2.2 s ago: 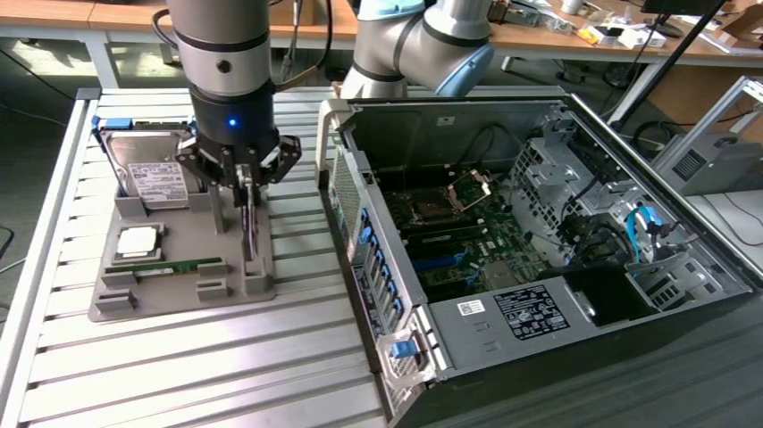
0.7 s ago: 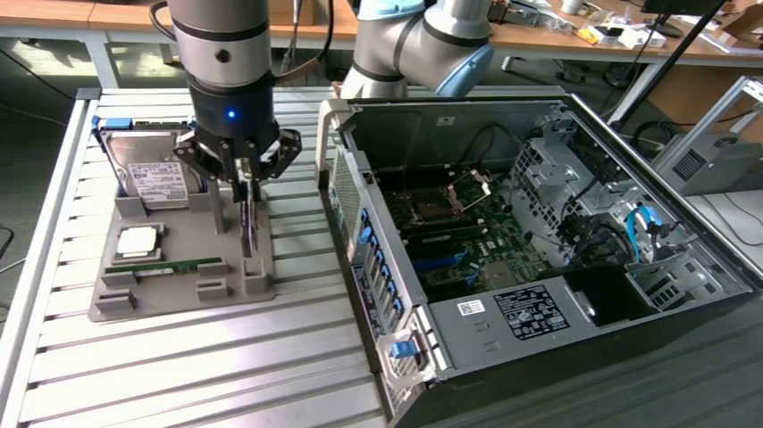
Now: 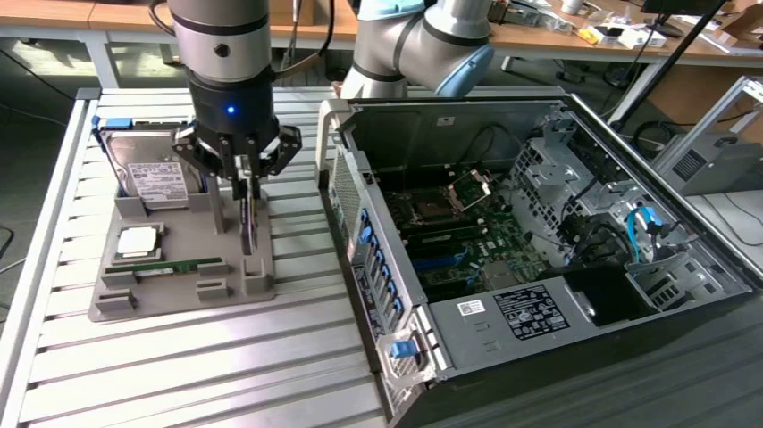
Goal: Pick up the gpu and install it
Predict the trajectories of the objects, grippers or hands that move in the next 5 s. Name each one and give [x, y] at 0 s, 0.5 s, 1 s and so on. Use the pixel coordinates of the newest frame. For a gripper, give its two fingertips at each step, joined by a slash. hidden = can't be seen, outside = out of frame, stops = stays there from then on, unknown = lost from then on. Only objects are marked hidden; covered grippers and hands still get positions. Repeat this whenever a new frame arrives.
graphics card: [247, 207] [247, 205] [247, 203] [247, 202] [247, 200] [246, 199] [246, 197] [246, 194] stops
gripper: [254, 194]/[239, 194] [253, 192]/[239, 192] [253, 190]/[239, 191] [253, 188]/[238, 189] [253, 187]/[238, 187] [253, 185]/[238, 185] [253, 183]/[238, 184] [253, 181]/[238, 182] stops

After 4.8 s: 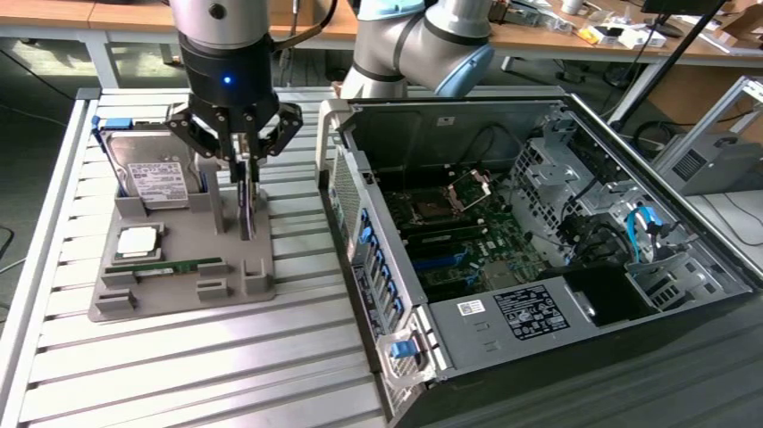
graphics card: [246, 189] [245, 188] [244, 185] [244, 182] [244, 179] [244, 176] [243, 174] [243, 171] [243, 168] stops
gripper: [252, 177]/[237, 177] [252, 175]/[237, 176] [252, 172]/[237, 173] [252, 168]/[236, 169] [251, 166]/[236, 166] [251, 164]/[236, 164] [251, 162]/[235, 162] [251, 159]/[235, 159] [251, 157]/[235, 158] stops

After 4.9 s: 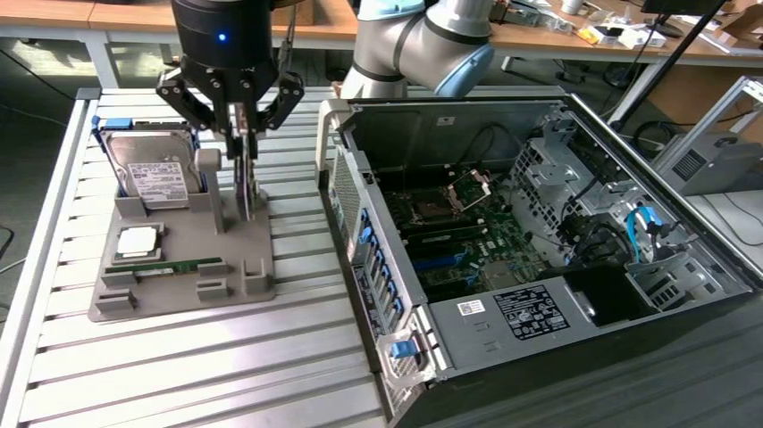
graphics card: [243, 164] [243, 162] [243, 161] [242, 159] [242, 157] [242, 155] [242, 153] [242, 151] stops
gripper: [250, 153]/[234, 154] [250, 151]/[234, 152] [250, 150]/[234, 150] [250, 148]/[234, 149] [250, 146]/[234, 147] [250, 145]/[233, 145] [250, 143]/[233, 143] [249, 141]/[233, 141] stops

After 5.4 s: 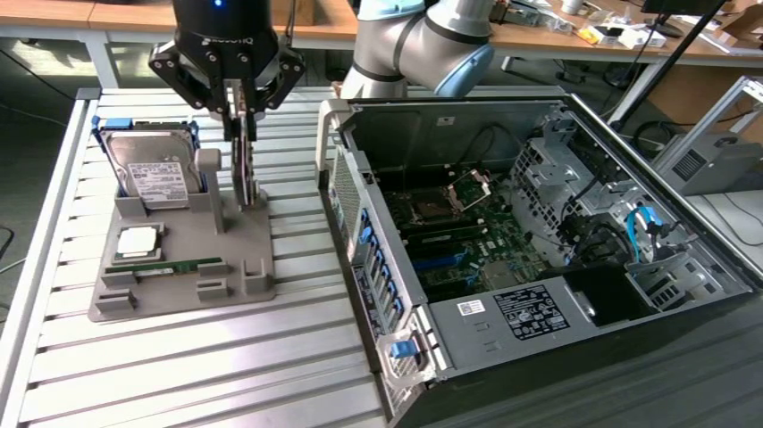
graphics card: [241, 145] [241, 143] [241, 140] [241, 138] [241, 135] [240, 134] [240, 132] [240, 131] [240, 129] stops
gripper: [249, 135]/[232, 135] [249, 133]/[232, 134] [249, 130]/[232, 131] [248, 128]/[231, 128] [248, 125]/[231, 125] [248, 124]/[231, 124] [248, 122]/[231, 122] [248, 120]/[230, 120] [248, 118]/[230, 119] stops

